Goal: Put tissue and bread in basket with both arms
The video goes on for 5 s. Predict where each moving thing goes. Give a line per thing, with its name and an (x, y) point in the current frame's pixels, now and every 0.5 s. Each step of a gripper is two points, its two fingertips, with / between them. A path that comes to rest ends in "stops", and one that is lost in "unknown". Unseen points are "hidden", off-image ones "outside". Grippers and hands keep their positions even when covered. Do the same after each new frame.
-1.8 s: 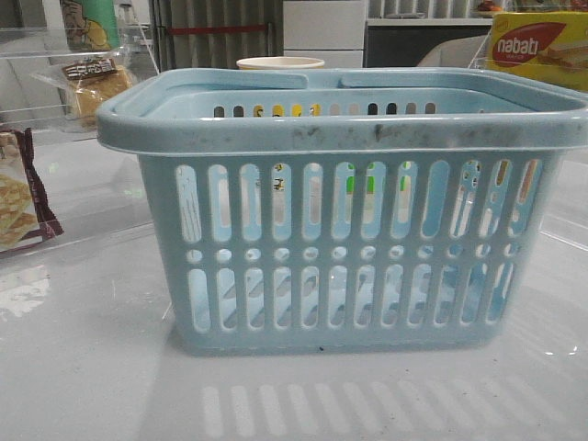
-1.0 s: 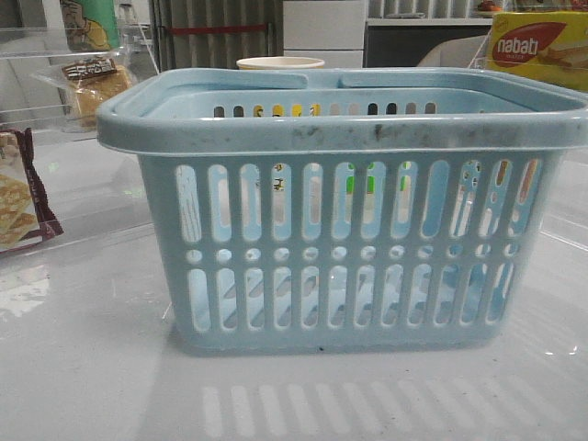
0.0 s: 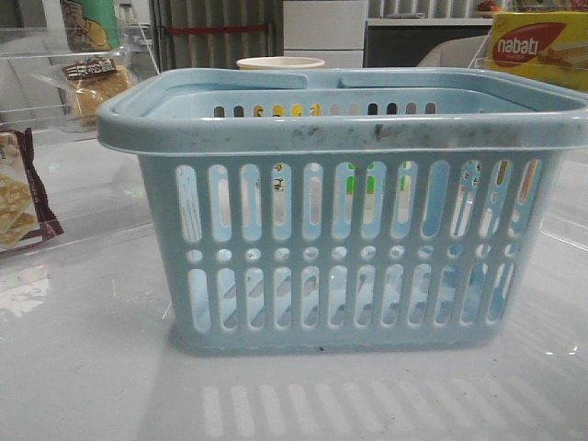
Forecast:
black and white tissue pack: hidden hidden hidden hidden hidden hidden hidden hidden hidden (392, 203) (413, 274)
right gripper: outside outside outside outside outside outside outside outside outside (378, 61)/(454, 52) (410, 19)/(498, 12)

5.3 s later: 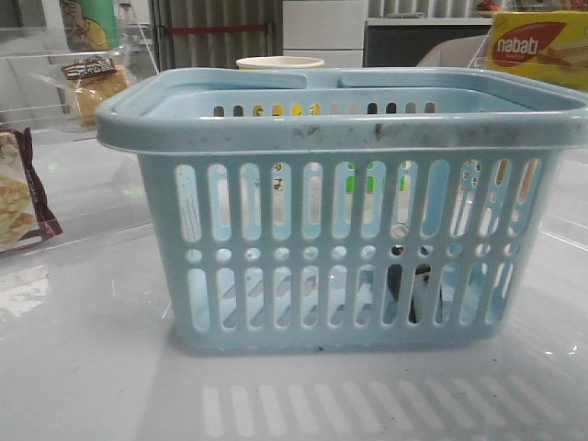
bread in clear wrapper: (94, 90) (94, 90) (94, 90) (94, 90) (94, 90) (97, 89) (114, 82) (196, 76) (279, 70) (312, 125) (283, 243)
left gripper: outside outside outside (77, 75)/(1, 64) (103, 95)/(38, 92) (95, 96)/(59, 96) (98, 84)/(84, 85) (177, 71)/(164, 74) (257, 58)/(243, 63) (303, 66)/(290, 73) outside

